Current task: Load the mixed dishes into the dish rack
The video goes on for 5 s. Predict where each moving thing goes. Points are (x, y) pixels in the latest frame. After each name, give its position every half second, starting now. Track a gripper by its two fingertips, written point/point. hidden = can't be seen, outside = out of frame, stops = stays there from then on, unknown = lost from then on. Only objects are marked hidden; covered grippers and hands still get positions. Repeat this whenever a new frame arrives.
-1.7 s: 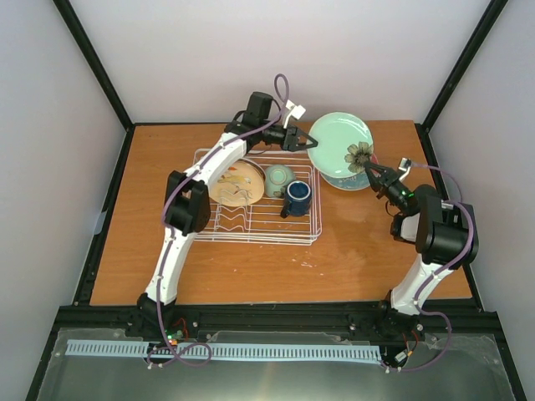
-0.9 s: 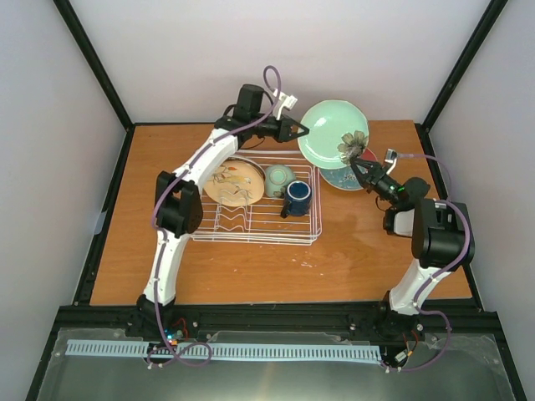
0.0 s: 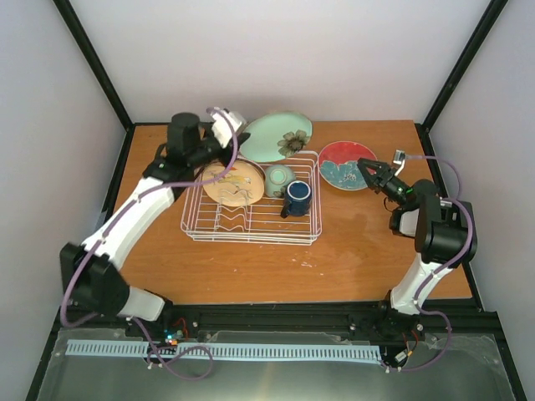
mint green flower plate: (275, 137) (245, 167) (225, 179) (225, 185) (227, 192) (230, 200) stops
robot's left gripper: (247, 132)/(248, 133) (224, 171)/(225, 172) (193, 181)/(194, 182) (196, 183)/(197, 184) (197, 182)/(198, 184) (204, 192)/(205, 193) (203, 185)/(209, 197) (199, 176)/(207, 191) (187, 144)/(200, 164) (221, 109)/(231, 130) (232, 105)/(241, 124)
robot's right gripper: (359, 160)/(359, 163) (358, 164)/(356, 169) (358, 164)/(356, 169) (358, 165)/(356, 170) (357, 166)/(356, 171) (357, 166)/(356, 172) (357, 167)/(355, 173) (357, 168)/(355, 174) (362, 171)/(362, 177) (376, 158)/(384, 167) (373, 171)/(382, 183)

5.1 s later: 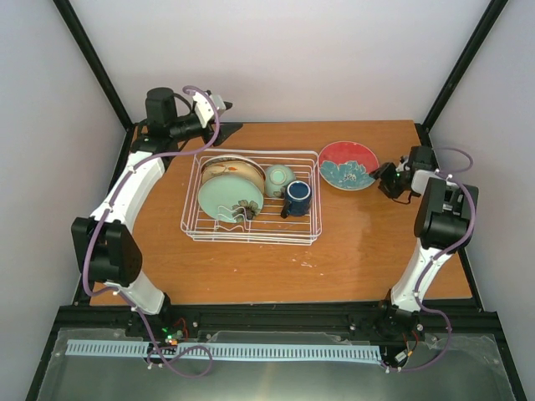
red plate with teal flower: (348, 165) (346, 164) (339, 165) (345, 160) (355, 146) (340, 135) (309, 144) (294, 145) (287, 143) (280, 141) (275, 140)
robot's left gripper: (232, 106)/(242, 125) (233, 105)/(242, 125) (232, 106)/(242, 124) (238, 106)/(247, 121) (237, 108)/(247, 122) (226, 111)/(239, 126) (178, 102)/(195, 112) (211, 121)/(217, 133) (234, 132)/(236, 145) (256, 137)/(256, 148) (255, 131)/(255, 133)
robot's right gripper: (370, 175)/(378, 186) (362, 173)/(366, 180) (357, 177)/(358, 178) (359, 179)/(359, 180) (373, 164)/(373, 164) (369, 140)/(370, 140) (347, 148)/(348, 148) (331, 145)/(332, 145) (325, 142)/(326, 141) (316, 142)/(317, 141) (310, 135)/(311, 134)

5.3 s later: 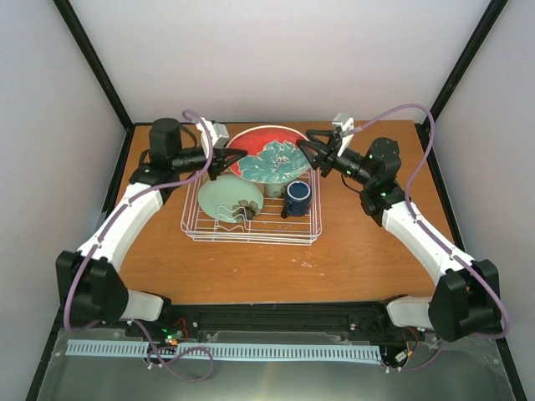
red plate with teal flower: (269, 155) (242, 174) (223, 185) (224, 192) (225, 202) (227, 210) (226, 196) (225, 192) (225, 192) (227, 191) (228, 188)
robot's left gripper: (245, 149)/(246, 152) (215, 167)/(216, 169) (207, 167)/(208, 169) (210, 172)/(211, 175) (210, 180)/(210, 182) (214, 192)/(214, 194) (214, 177)/(215, 180) (212, 176)/(213, 179) (213, 177)/(214, 180) (215, 174)/(216, 177) (214, 169)/(215, 172)
robot's right gripper: (299, 140)/(308, 131) (343, 128)/(355, 123) (347, 128)/(357, 127) (343, 131)/(352, 130) (340, 133)/(348, 132) stops

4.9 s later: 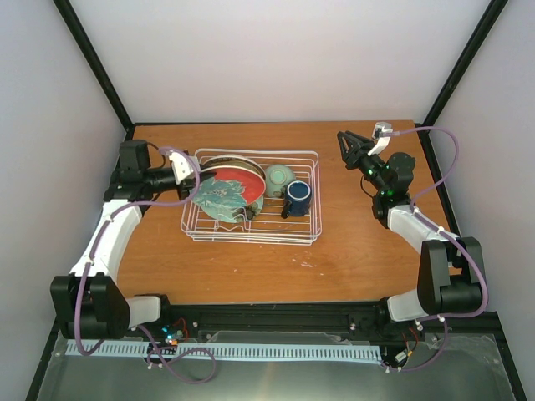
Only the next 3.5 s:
red plate with teal flower: (227, 187) (231, 195) (229, 196) (227, 198) (226, 201) (228, 205) stops
robot's left gripper: (214, 170)/(215, 172) (219, 176)/(220, 179) (223, 177)/(224, 180) (213, 182)/(214, 185) (212, 181)/(214, 186) (213, 176)/(217, 188) (194, 132)/(212, 165) (157, 112)/(193, 144)
robot's right gripper: (340, 133)/(345, 133) (340, 134)/(345, 133) (339, 135)/(345, 134) (339, 135)/(345, 134) (340, 134)/(345, 134) (340, 134)/(345, 134) (338, 138)/(345, 138) (356, 154)/(368, 156)

